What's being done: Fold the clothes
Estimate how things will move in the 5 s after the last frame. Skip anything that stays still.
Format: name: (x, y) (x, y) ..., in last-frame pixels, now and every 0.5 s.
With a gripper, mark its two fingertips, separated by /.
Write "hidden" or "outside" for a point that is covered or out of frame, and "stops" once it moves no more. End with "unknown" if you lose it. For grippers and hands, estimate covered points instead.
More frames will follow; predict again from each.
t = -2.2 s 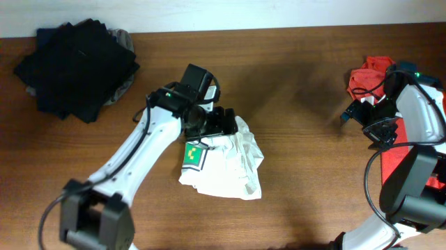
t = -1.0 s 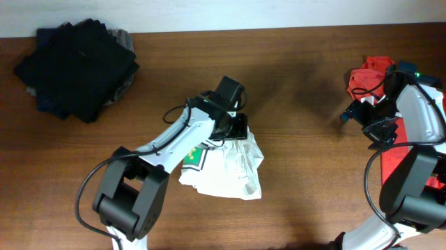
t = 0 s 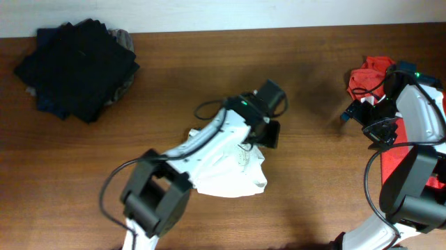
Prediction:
white shirt with green print: (224, 161) (224, 161) (227, 162) (233, 163) (235, 158) (226, 149) (218, 141) stops
robot's left gripper: (258, 140)/(276, 143) (233, 117)/(249, 118) (241, 131)/(241, 131) (274, 143)/(274, 143) (247, 127)/(247, 127) (235, 133)/(235, 133) (191, 109)/(191, 109) (246, 131)/(246, 131) (267, 137)/(267, 137) (255, 132)/(255, 132) (237, 126)/(237, 126)

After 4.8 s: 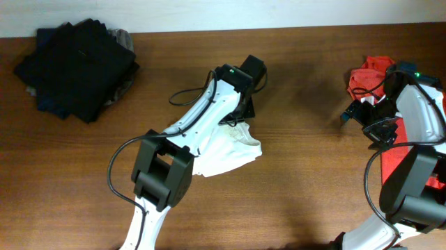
white shirt with green print: (216, 139) (221, 139) (224, 138) (225, 138) (226, 138) (226, 138) (226, 138) (227, 137) (232, 132) (213, 110) (166, 78)
robot's left gripper: (235, 120)/(235, 120) (248, 125)/(248, 125) (253, 122)/(257, 122) (206, 111)/(242, 111) (159, 126)/(198, 128) (147, 143)/(179, 137) (172, 153)/(193, 146) (190, 152)/(207, 142) (205, 149)/(206, 149) (184, 105)/(185, 105) (140, 79)/(141, 79)

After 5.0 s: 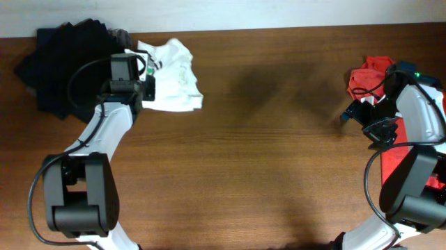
white shirt with green print: (166, 78) (148, 54) (101, 47) (70, 61) (72, 62) stops
robot's left gripper: (140, 79)/(141, 79) (119, 45)/(121, 45) (68, 45)/(69, 45) (34, 85)/(47, 78) (14, 33)/(35, 23) (85, 64)/(85, 64) (58, 26)/(58, 26) (50, 76)/(52, 75) (28, 43)/(69, 29) (110, 119)/(153, 113) (142, 204)/(181, 202)

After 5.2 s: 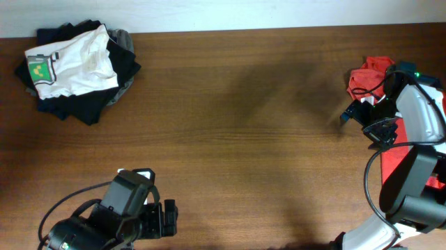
robot's left gripper: (137, 214)/(177, 212) (154, 164)/(188, 188) (141, 147)/(177, 167) (124, 155)/(162, 163) (121, 156)/(160, 161) stops
robot's right gripper: (343, 125)/(369, 147) (343, 125)/(369, 147) (343, 125)/(369, 147) (343, 125)/(369, 147) (343, 125)/(369, 147) (342, 125)/(368, 147) (317, 108)/(353, 122) (339, 147)/(377, 152) (312, 150)/(347, 143) (320, 149)/(354, 152) (322, 149)/(356, 152)

